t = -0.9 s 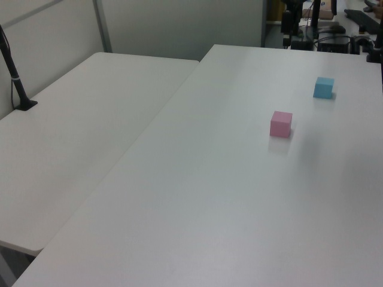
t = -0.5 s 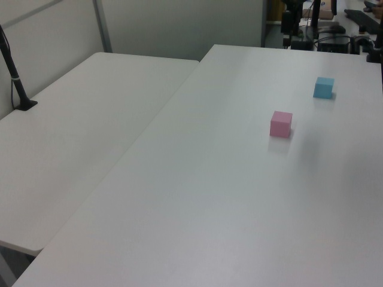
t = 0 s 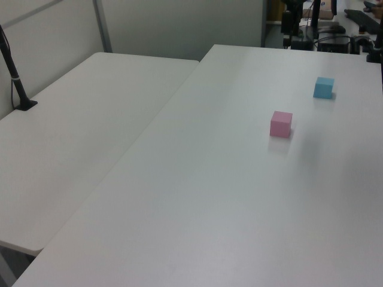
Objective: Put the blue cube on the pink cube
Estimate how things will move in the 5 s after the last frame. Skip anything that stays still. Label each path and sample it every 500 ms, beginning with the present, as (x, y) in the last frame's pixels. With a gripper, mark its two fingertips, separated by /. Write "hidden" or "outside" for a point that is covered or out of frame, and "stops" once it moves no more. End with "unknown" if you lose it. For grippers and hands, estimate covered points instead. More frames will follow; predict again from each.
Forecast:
blue cube: (324, 88) (324, 88) (324, 88) (324, 88) (324, 88) (324, 88) (324, 88) (324, 88) (322, 88) (311, 78) (294, 86)
gripper: (294, 37)/(287, 46) (295, 37)/(288, 47) (299, 35)/(292, 45) (314, 23)/(312, 34) (330, 33)/(328, 44) (331, 59)/(327, 71) (329, 71)/(326, 83) (328, 78)/(324, 90) (325, 85)/(323, 94) (313, 75)/(312, 82) (294, 82)/(292, 90)

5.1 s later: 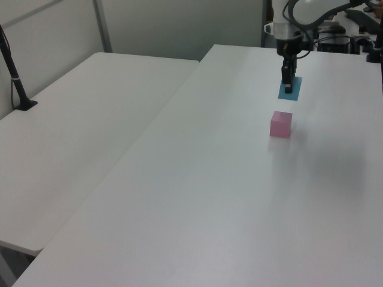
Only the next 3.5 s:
blue cube: (290, 88) (284, 96) (282, 103) (282, 107) stops
gripper: (292, 85)/(289, 93) (286, 93)/(282, 101) (285, 99)/(281, 108) (285, 100)/(281, 111) (285, 95)/(277, 109) (294, 58)/(283, 71) (315, 28)/(302, 38) (308, 23)/(300, 32)

